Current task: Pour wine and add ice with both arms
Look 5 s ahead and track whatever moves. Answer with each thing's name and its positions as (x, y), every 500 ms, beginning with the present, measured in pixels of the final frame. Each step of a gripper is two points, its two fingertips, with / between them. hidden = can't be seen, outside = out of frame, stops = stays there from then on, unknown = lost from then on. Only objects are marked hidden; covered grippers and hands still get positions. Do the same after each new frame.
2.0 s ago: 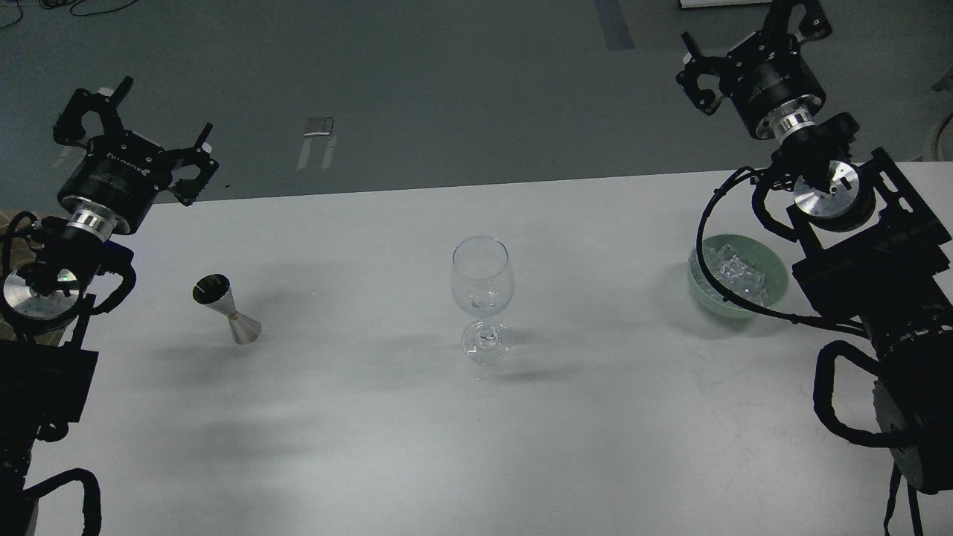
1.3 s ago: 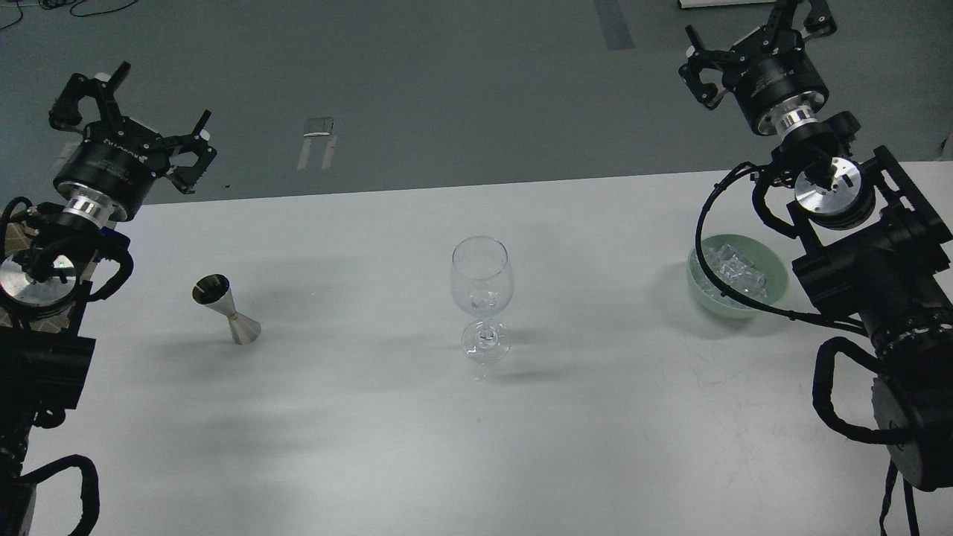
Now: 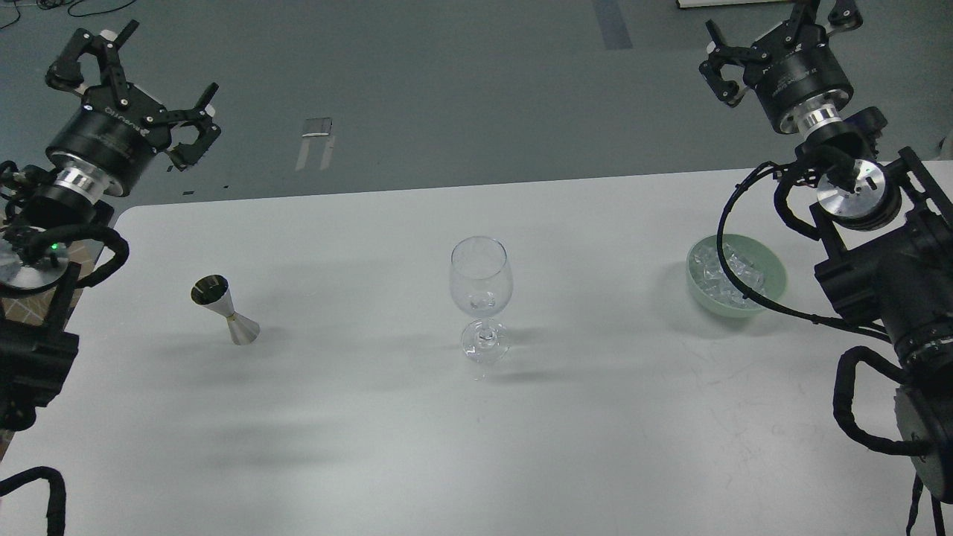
robot's left gripper: (120, 27)/(196, 86) outside/(89, 116) outside/(88, 247) (72, 332)/(156, 364) (169, 331)/(227, 351) (202, 334)/(235, 342) (216, 324)/(245, 331) (220, 318)/(253, 326) (215, 309)/(246, 316) (207, 298)/(235, 304) (211, 292)/(237, 299)
robot's right gripper: outside/(719, 25) (826, 3)/(750, 56) (824, 18)/(751, 71) (823, 38)/(751, 89) (828, 62)/(758, 110) (837, 70)/(768, 118) (840, 82)/(771, 129) (846, 82)/(777, 129) (850, 83)/(781, 130) stops

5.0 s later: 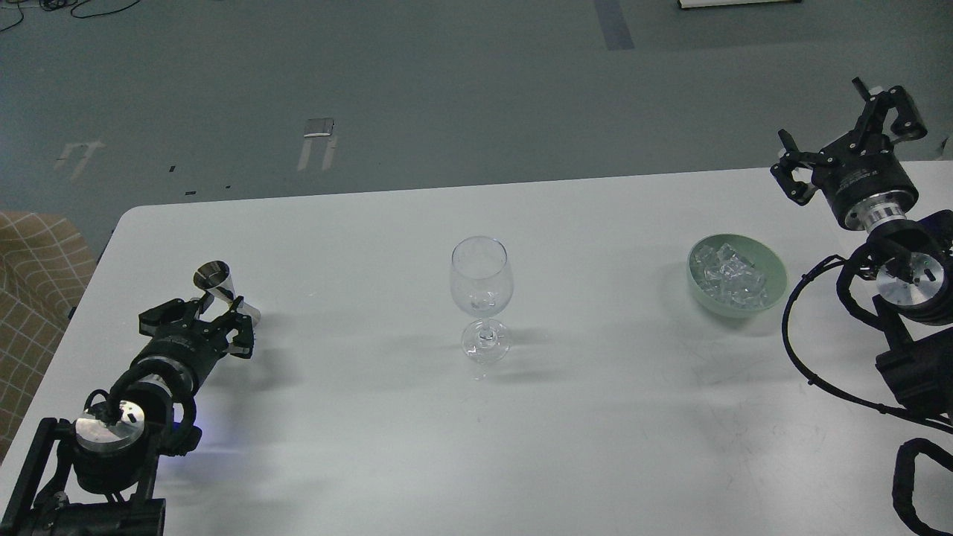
metal jigger: (228, 295) (231, 289) (231, 287) (230, 287) (228, 286) (235, 271) (229, 246) (271, 169) (348, 191) (394, 218) (422, 232)
robot's left gripper: (211, 290)/(238, 297) (217, 282)/(243, 288) (210, 280)/(248, 289) (211, 278)/(243, 286) (218, 276)/(242, 281) (230, 269)/(241, 272) (226, 239)/(234, 241) (270, 163)/(278, 166) (348, 187)/(356, 191) (395, 213)/(402, 218) (425, 227)/(432, 233)
robot's right gripper: (854, 86)/(785, 132) (857, 87)/(788, 134) (857, 87)/(788, 134) (857, 90)/(788, 137) (857, 93)/(788, 139) (857, 94)/(788, 140) (868, 98)/(800, 144) (866, 99)/(797, 145) (866, 107)/(799, 153) stops

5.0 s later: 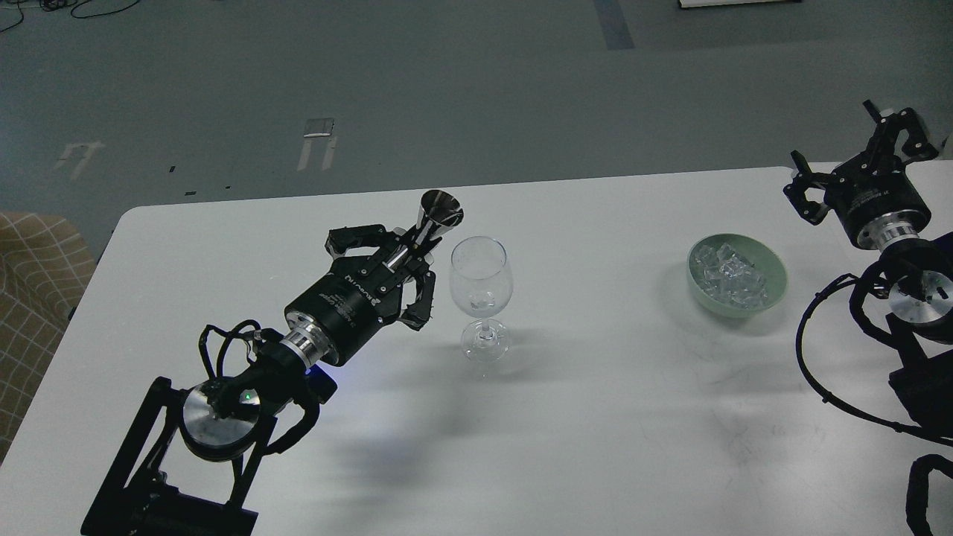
metal jigger: (421, 232) (435, 236) (425, 231) (419, 220) (417, 219) (409, 216) (420, 210) (419, 212) (421, 213) (383, 205) (344, 196)
robot's left gripper: (425, 227)/(432, 233) (437, 227)/(442, 234) (427, 221)/(432, 229) (421, 209)/(426, 217) (419, 210)/(423, 218) (408, 205)/(412, 213) (421, 197)/(424, 206) (417, 193)/(418, 202) (427, 192)/(427, 200) (435, 183)/(432, 190) (395, 162)/(395, 170)
robot's right gripper: (865, 108)/(798, 153) (869, 106)/(800, 151) (870, 106)/(801, 151) (870, 104)/(801, 150) (871, 105)/(802, 151) (872, 103)/(803, 149) (879, 101)/(810, 147) (884, 100)/(813, 146) (886, 100)/(814, 146) (894, 99)/(821, 144) (898, 103)/(825, 148)

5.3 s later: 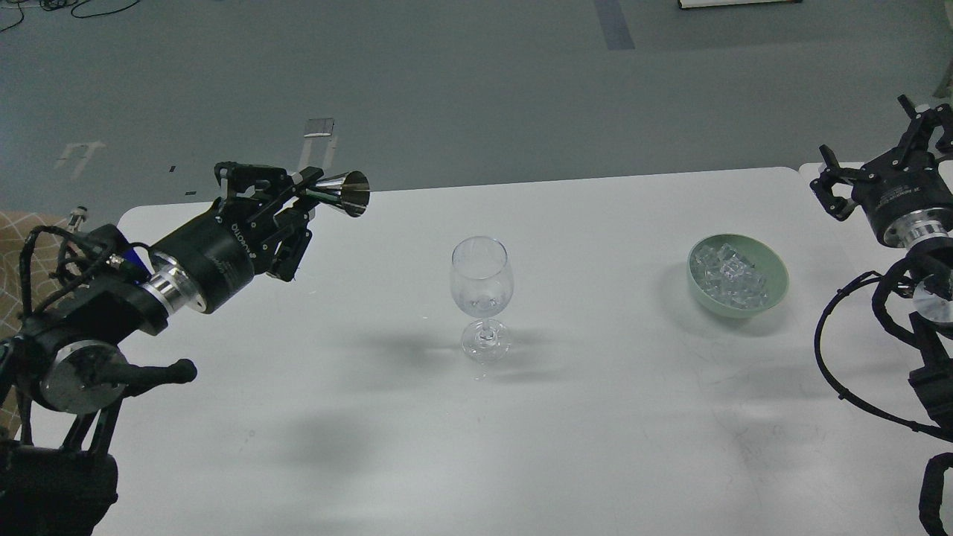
metal jigger: (320, 191) (233, 237) (209, 282) (206, 267) (208, 253) (219, 263) (225, 276) (230, 284) (232, 288) stops
robot's left gripper: (307, 178)/(310, 185) (209, 237)/(214, 239) (207, 282)/(215, 284) (205, 270)/(216, 272) (210, 241)/(221, 243) (214, 255)/(226, 257) (220, 274)/(237, 276) (220, 274)/(242, 276) (221, 274)/(244, 277) (219, 276)/(251, 280) (185, 250)/(247, 260)
robot's right gripper: (900, 103)/(827, 148) (900, 119)/(829, 163) (912, 129)/(841, 173) (916, 134)/(846, 178) (932, 132)/(861, 176) (939, 135)/(867, 180) (937, 138)/(866, 182) (934, 139)/(863, 184) stops

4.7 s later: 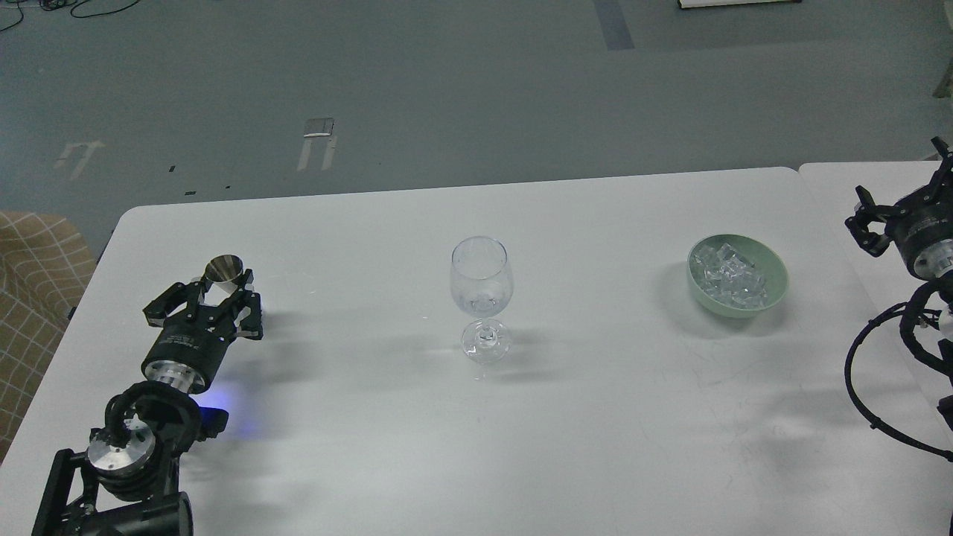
clear ice cube: (737, 270) (737, 270) (737, 270) (737, 270) (737, 270) (737, 270) (737, 270) (737, 270) (737, 270) (738, 267) (747, 237)
robot's left gripper: (198, 266)/(253, 273) (157, 221)/(228, 236) (114, 93)/(191, 126) (79, 53)/(171, 95) (120, 52)/(201, 108) (153, 108)/(219, 160) (168, 118)/(233, 169) (159, 123)/(223, 173) (152, 124)/(219, 172) (151, 126)/(218, 174) (150, 134)/(216, 182)
robot's right gripper: (933, 145)/(863, 188) (932, 149)/(862, 192) (934, 107)/(859, 153) (907, 45)/(841, 106) (812, 34)/(820, 89) (740, 151)/(800, 138) (735, 248)/(789, 228) (714, 268)/(755, 250) (720, 280)/(749, 266) (734, 275)/(744, 270) (742, 255)/(751, 252)

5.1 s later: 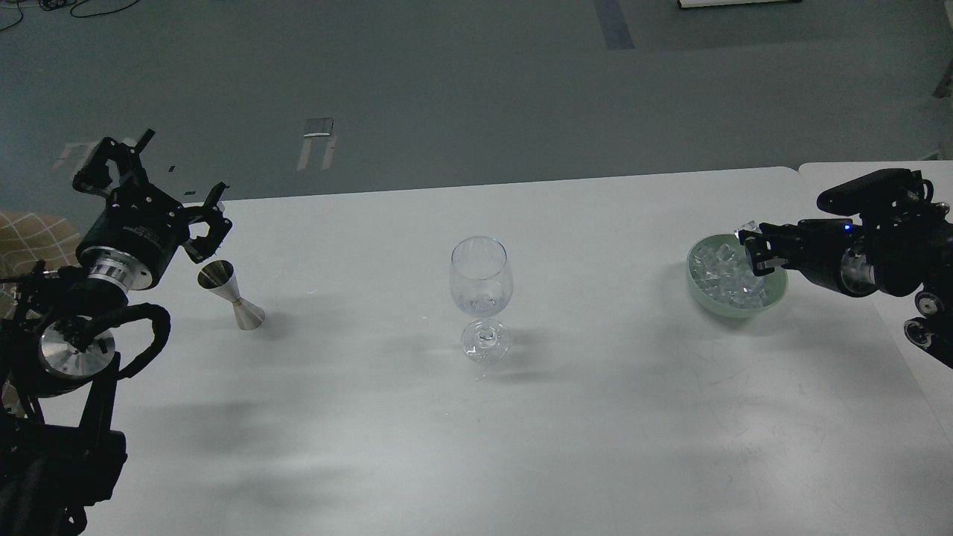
clear ice cube: (749, 232) (683, 149) (564, 157) (453, 209) (459, 230) (482, 299) stops
robot's left gripper: (149, 134)/(215, 182) (139, 128)/(207, 177) (114, 121)/(185, 170) (97, 118)/(171, 167) (95, 117)/(169, 166) (93, 117)/(167, 166) (87, 114)/(162, 164) (86, 93)/(160, 149) (43, 58)/(136, 109) (106, 91)/(181, 140) (100, 80)/(174, 127)
robot's right gripper: (744, 235)/(754, 232) (685, 162)/(689, 160) (544, 133)/(550, 129) (455, 223)/(460, 217) (455, 236)/(467, 224) (454, 238)/(478, 214) (430, 138)/(488, 101) outside outside/(686, 2) outside/(694, 47) (776, 10)/(701, 55)

